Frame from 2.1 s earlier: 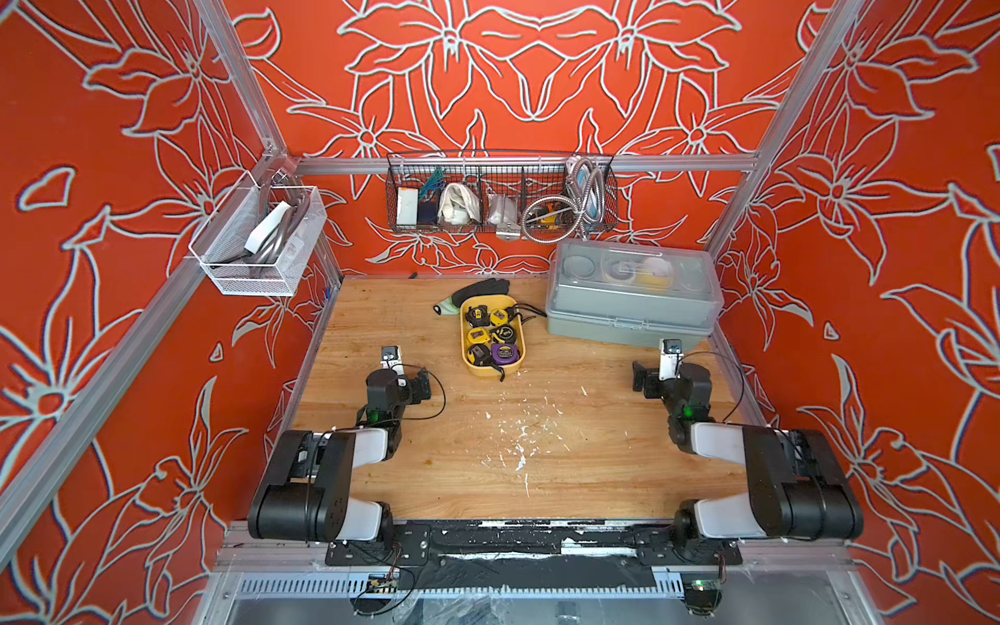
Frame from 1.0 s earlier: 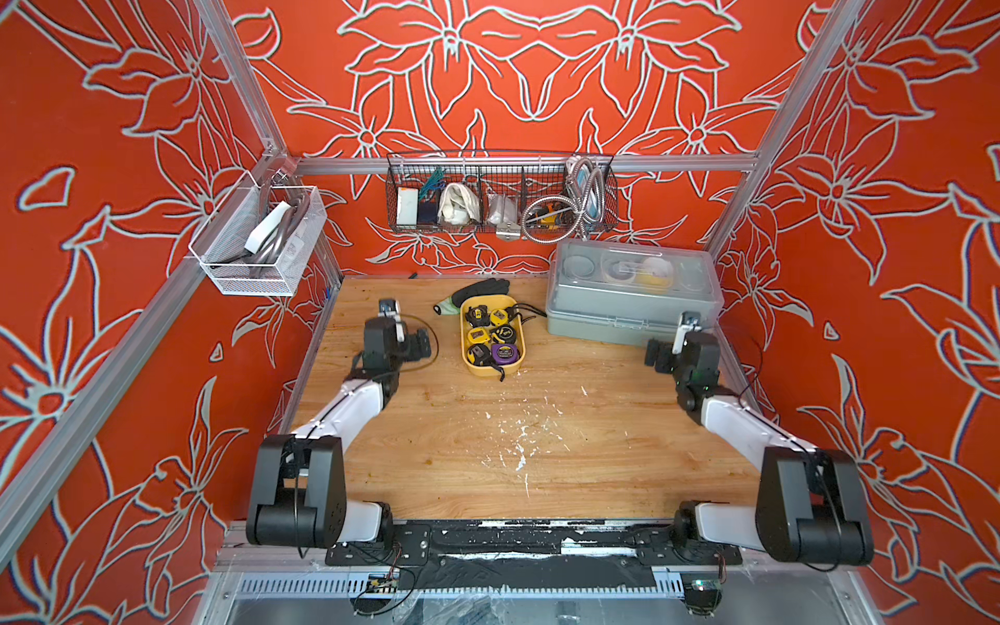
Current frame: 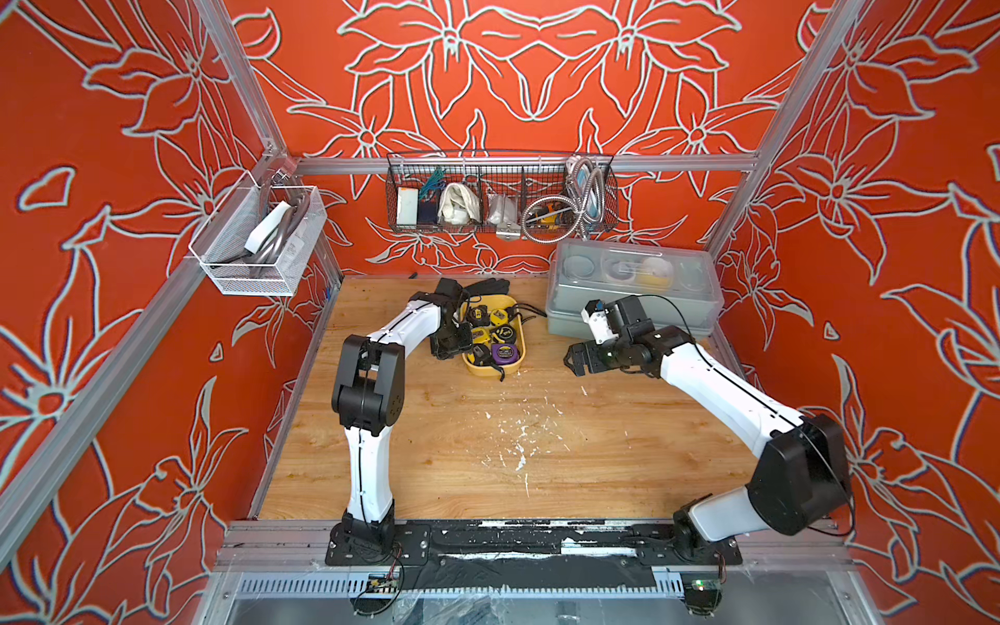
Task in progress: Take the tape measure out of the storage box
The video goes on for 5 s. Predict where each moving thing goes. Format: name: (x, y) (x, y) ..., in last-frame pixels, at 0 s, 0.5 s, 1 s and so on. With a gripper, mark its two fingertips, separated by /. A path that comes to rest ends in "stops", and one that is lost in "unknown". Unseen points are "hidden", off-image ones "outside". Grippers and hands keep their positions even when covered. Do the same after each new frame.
yellow storage box: (492, 334) (488, 347) (483, 366) (481, 367) (481, 367) (483, 368) (489, 371) stops
black tape measure with yellow markings: (503, 334) (498, 347) (494, 369) (492, 369) (492, 370) (494, 372) (501, 378) (508, 383) (506, 370) (552, 353) (623, 385)
small yellow tape measure: (480, 334) (477, 347) (470, 369) (467, 369) (467, 369) (467, 369) (472, 371) (480, 375) stops
round black tape measure: (480, 355) (472, 367) (467, 391) (467, 391) (467, 391) (468, 391) (472, 393) stops
purple tape measure: (505, 353) (497, 366) (494, 391) (494, 391) (494, 391) (494, 392) (498, 398) (502, 406) stops
yellow and black tape measure: (500, 317) (495, 328) (491, 348) (489, 348) hidden hidden hidden hidden (514, 359) stops
black tape measure with yellow label: (478, 316) (475, 327) (469, 345) (467, 347) (467, 347) (469, 347) (478, 349) (488, 353) stops
robot's left gripper: (455, 356)/(472, 352) (459, 371)/(462, 370) (439, 403)/(463, 400) (411, 372)/(444, 359) (417, 373)/(449, 358) (418, 377)/(450, 362) (417, 381)/(450, 365) (417, 382)/(449, 366) (418, 381)/(450, 365) (447, 366)/(484, 362) (470, 370)/(506, 375)
robot's right gripper: (566, 361)/(601, 354) (549, 361)/(582, 346) (511, 374)/(536, 350) (482, 371)/(500, 345) (485, 377)/(503, 355) (483, 376)/(501, 357) (492, 386)/(513, 367) (497, 392)/(513, 378) (493, 374)/(510, 360) (554, 331)/(576, 323) (607, 385)/(630, 384)

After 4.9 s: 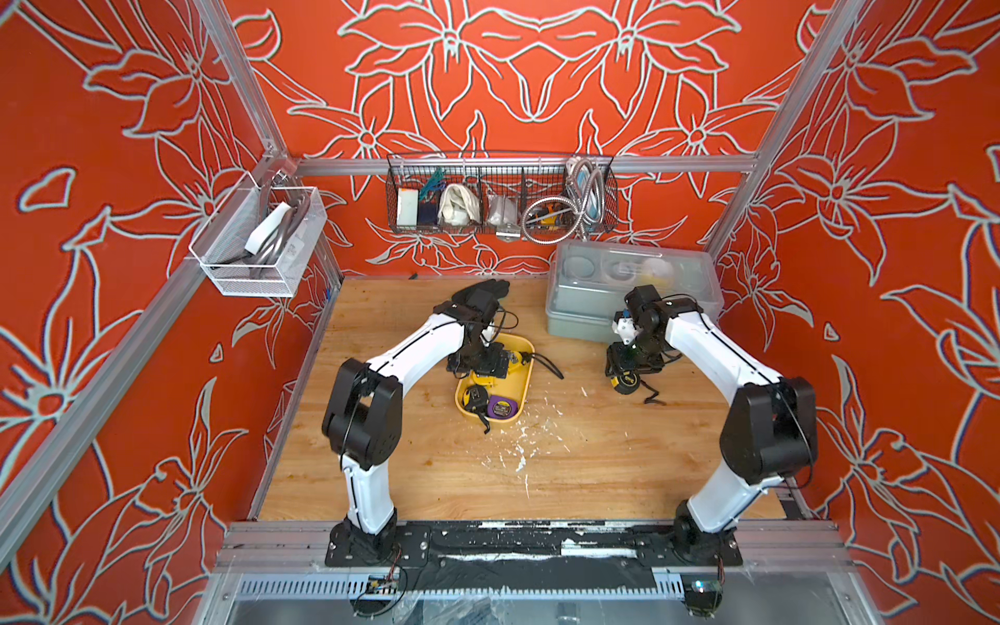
black tape measure with yellow markings: (625, 381) (617, 398) stops
small yellow tape measure: (484, 375) (484, 375) (483, 376) (486, 378) (492, 381) (493, 378) (496, 370) (513, 371) (525, 377) (526, 375) (539, 370)
robot's left gripper: (468, 370)/(504, 375) (473, 371)/(507, 377) (472, 371)/(506, 378) (475, 373)/(507, 381) (476, 375)/(510, 384) (482, 384)/(505, 389) (489, 375)/(508, 380) (506, 369)/(524, 377) (510, 374)/(528, 383) (512, 368)/(530, 379) (497, 351)/(531, 369)
robot's right gripper: (608, 372)/(632, 371) (602, 394)/(625, 393) (593, 393)/(627, 392) (597, 372)/(633, 370) (594, 372)/(629, 370) (591, 373)/(626, 371) (572, 368)/(598, 370) (544, 361)/(557, 367) (518, 366)/(528, 373) (510, 367)/(515, 372) (521, 358)/(525, 362)

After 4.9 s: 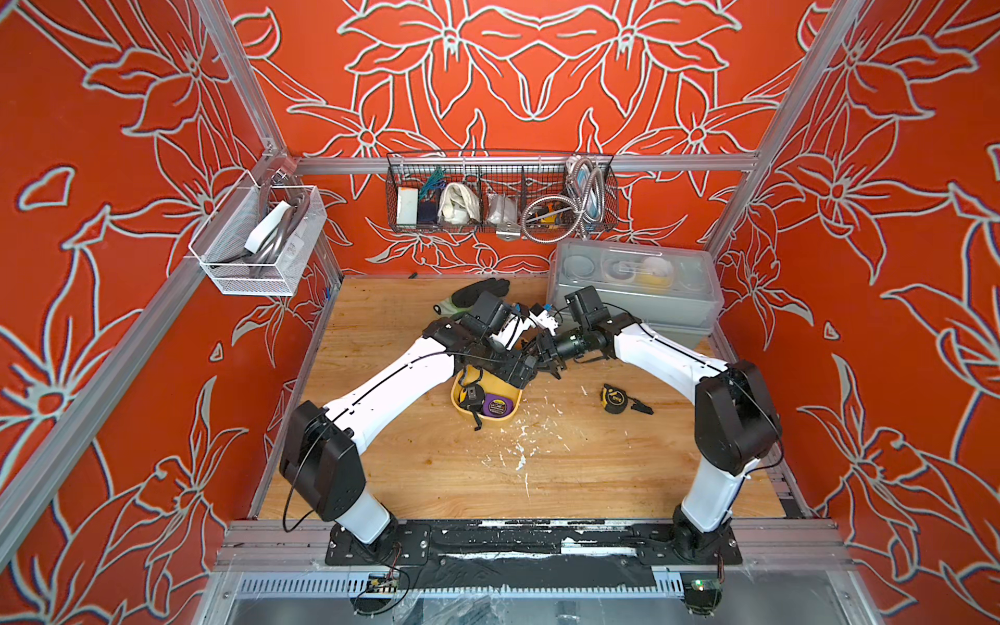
small yellow tape measure: (530, 367) (578, 383) (578, 413) stops
round black tape measure: (472, 397) (472, 397) (472, 397) (471, 397) (466, 395) (463, 393) (465, 390) (469, 383) (469, 381) (470, 377) (484, 369)
robot's left gripper: (501, 356)/(534, 374) (476, 363)/(512, 376) (474, 369)/(509, 377) (464, 379)/(500, 386) (455, 385)/(493, 380) (453, 399)/(487, 387) (456, 395)/(486, 385) (461, 385)/(495, 376) (464, 389)/(497, 376) (461, 386)/(490, 374) (482, 368)/(507, 360)
robot's right gripper: (513, 363)/(517, 367) (571, 374)/(576, 378) (572, 404)/(578, 407) (563, 396)/(584, 404) (567, 376)/(593, 381) (564, 374)/(589, 379) (564, 362)/(589, 366) (565, 361)/(592, 365) (558, 368)/(585, 371) stops

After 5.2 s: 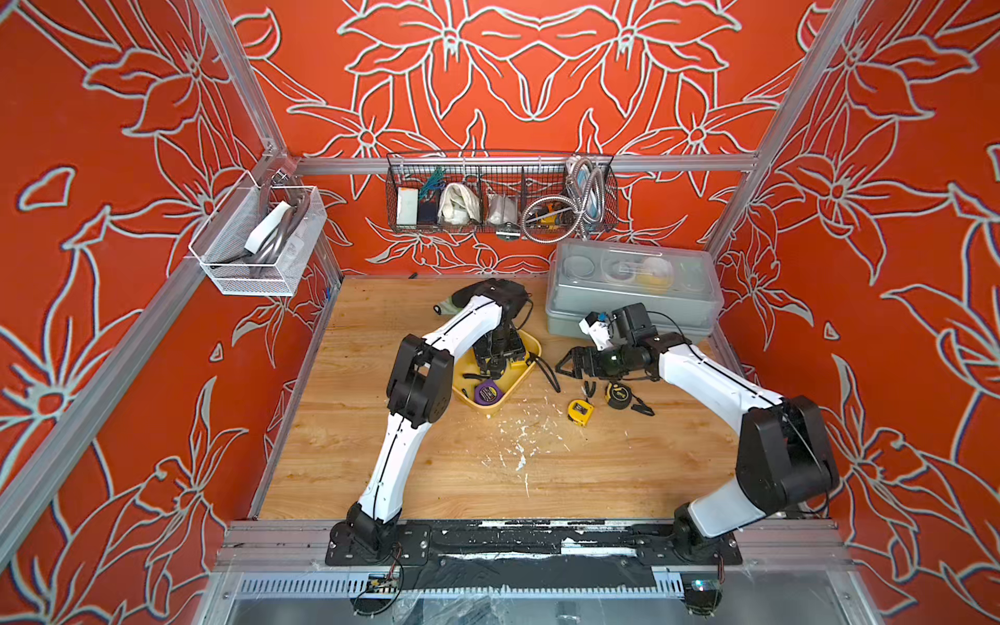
round black tape measure: (492, 366) (492, 366) (490, 363) (488, 360) (488, 358) (506, 361) (512, 359) (520, 369) (531, 374) (537, 372) (559, 363)
robot's left gripper: (487, 367)/(515, 360) (478, 363)/(511, 359) (478, 365)/(508, 365) (481, 364)/(504, 365) (479, 352)/(503, 357) (497, 357)/(520, 366) (498, 352)/(521, 362) (509, 363)/(531, 375) (520, 367)/(541, 381) (525, 366)/(546, 381) (515, 350)/(549, 370)
robot's right gripper: (558, 369)/(584, 371) (558, 370)/(584, 372) (559, 372)/(587, 374) (558, 370)/(585, 372) (542, 355)/(558, 366) (525, 354)/(535, 366) (517, 361)/(525, 373) (532, 353)/(538, 367) (523, 357)/(528, 370) (522, 367)/(525, 373) (534, 354)/(536, 361)

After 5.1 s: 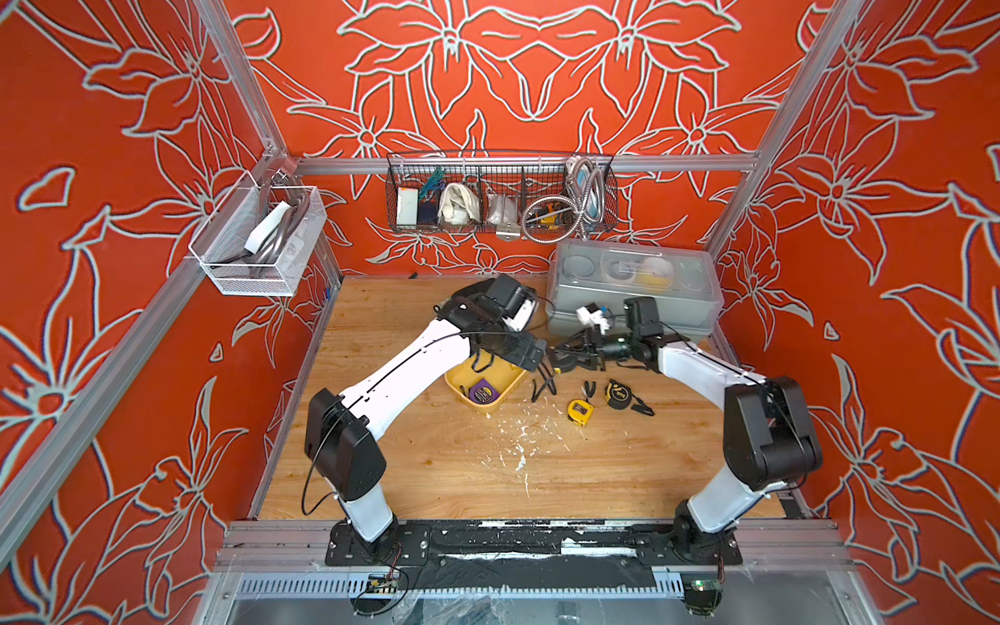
round black tape measure: (566, 359) (614, 409) (618, 431) stops
purple tape measure: (483, 391) (483, 391) (482, 391) (481, 391) (481, 391) (481, 394) (484, 385) (485, 377) (485, 373) (486, 364) (518, 382)
robot's left gripper: (504, 341)/(540, 358) (462, 370)/(499, 378) (459, 384)/(495, 393) (462, 388)/(498, 396) (467, 390)/(495, 395) (469, 396)/(493, 400) (477, 377)/(499, 381) (463, 375)/(498, 382) (469, 380)/(493, 385) (472, 365)/(497, 373) (504, 381)/(526, 395)
robot's right gripper: (556, 348)/(558, 356) (608, 398)/(614, 408) (609, 422)/(620, 434) (618, 389)/(645, 405) (620, 386)/(648, 401) (618, 386)/(645, 401) (618, 386)/(644, 401) (617, 387)/(643, 402) (611, 384)/(635, 398) (572, 363)/(589, 373) (536, 354)/(546, 365)

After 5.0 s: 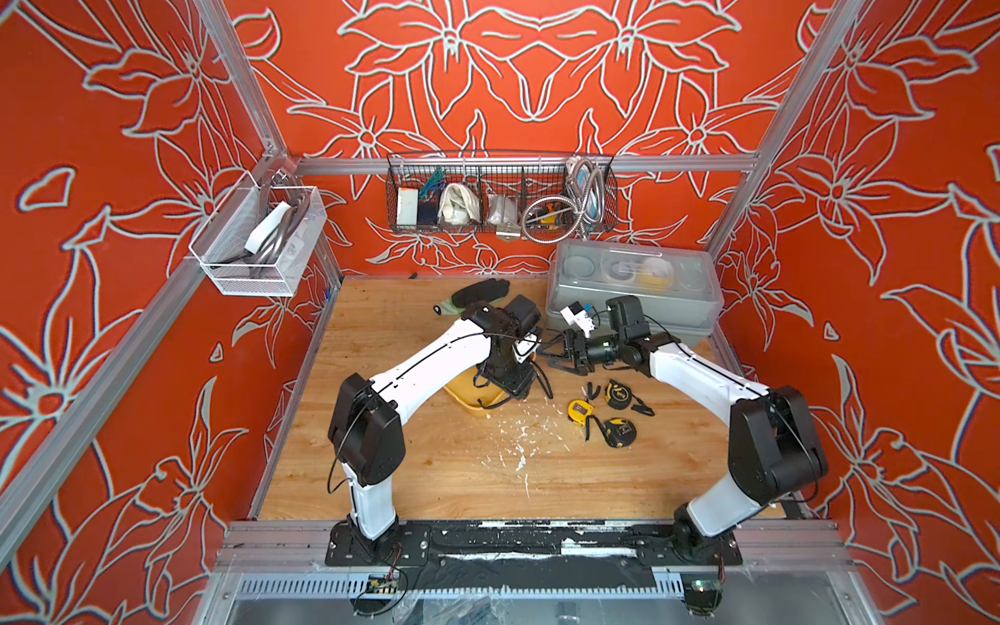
purple tape measure: (517, 383) (532, 376) (541, 369) (580, 362) (582, 380) stops
robot's left gripper: (503, 381)/(525, 395) (518, 374)/(540, 387) (512, 365)/(544, 384) (491, 333)/(527, 345) (479, 341)/(514, 349) (480, 344)/(514, 350) (486, 344)/(519, 348) (484, 349)/(514, 350) (485, 345)/(517, 345) (494, 335)/(517, 336) (486, 347)/(507, 347)
robot's right gripper: (538, 352)/(548, 364) (526, 362)/(533, 372) (527, 364)/(531, 369) (575, 354)/(580, 360) (576, 375)/(583, 379) (572, 360)/(595, 373) (578, 366)/(602, 376) (576, 370)/(600, 380) (573, 372)/(597, 381) (571, 378)/(595, 386) (567, 382)/(591, 389)

